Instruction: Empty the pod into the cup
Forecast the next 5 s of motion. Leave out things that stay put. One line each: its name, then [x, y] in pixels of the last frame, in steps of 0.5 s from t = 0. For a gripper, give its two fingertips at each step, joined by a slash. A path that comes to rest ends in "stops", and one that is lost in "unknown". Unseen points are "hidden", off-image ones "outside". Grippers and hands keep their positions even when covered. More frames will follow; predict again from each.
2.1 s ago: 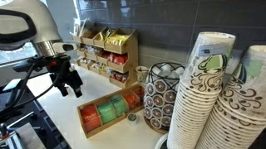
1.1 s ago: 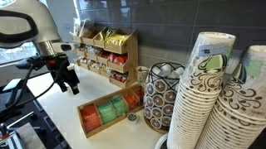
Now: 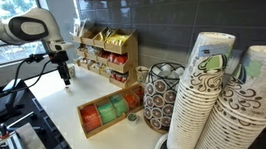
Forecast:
gripper: [69, 85]/[69, 80] [69, 85]/[69, 80] [66, 88]/[70, 83] [62, 89]/[71, 82] [63, 87]/[72, 81] [63, 87]/[73, 80] [61, 91]/[72, 84] [59, 91]/[72, 85] [64, 92]/[76, 85] stops

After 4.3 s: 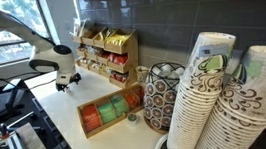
small white creamer pod: [67, 89] [67, 89] [67, 89] [68, 89] [68, 89] hidden hidden hidden hidden hidden [69, 66]
gripper: [64, 92]/[76, 85] [64, 91]/[76, 85] [65, 91]/[75, 86] [68, 91]/[73, 88] [70, 89]/[72, 88] [70, 84]/[73, 83] [72, 77]/[74, 75] [73, 70]/[75, 69] [73, 69]/[75, 68] [73, 69]/[75, 68] [70, 67]/[71, 65]

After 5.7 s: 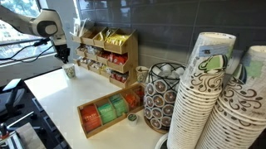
small white creamer pod: [66, 62] [66, 62] [69, 62] [70, 61] [70, 60] [70, 60] [69, 60] [68, 59] stops
gripper: [66, 64]/[67, 63] [67, 64]/[68, 63] [71, 64]/[72, 63] [72, 62]/[72, 62] [71, 61]/[72, 60] [71, 61]/[72, 60] [69, 61]/[70, 60] [70, 60]/[71, 59] stops

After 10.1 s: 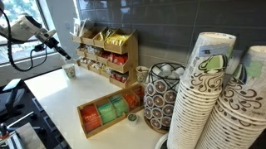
small white creamer pod: [68, 58] [67, 60] [66, 61] [67, 61] [69, 62] [68, 68] [66, 76] [64, 81] [63, 84] [61, 86] [61, 87]
gripper: [71, 59]/[71, 59] [69, 61]/[69, 61] [68, 62]/[68, 61] [69, 62]/[69, 61] [70, 63]/[71, 62] [68, 70]/[69, 69] [66, 78]/[67, 76] [64, 83]/[66, 82] [61, 84]/[64, 82] [60, 87]/[62, 86] [59, 89]/[65, 84]

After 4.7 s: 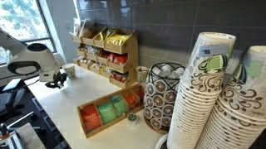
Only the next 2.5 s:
gripper: [60, 88]/[63, 86] [59, 88]/[68, 81] [59, 81]/[66, 72] [55, 69]/[58, 61] [55, 63]/[54, 57] [52, 61]/[49, 56]

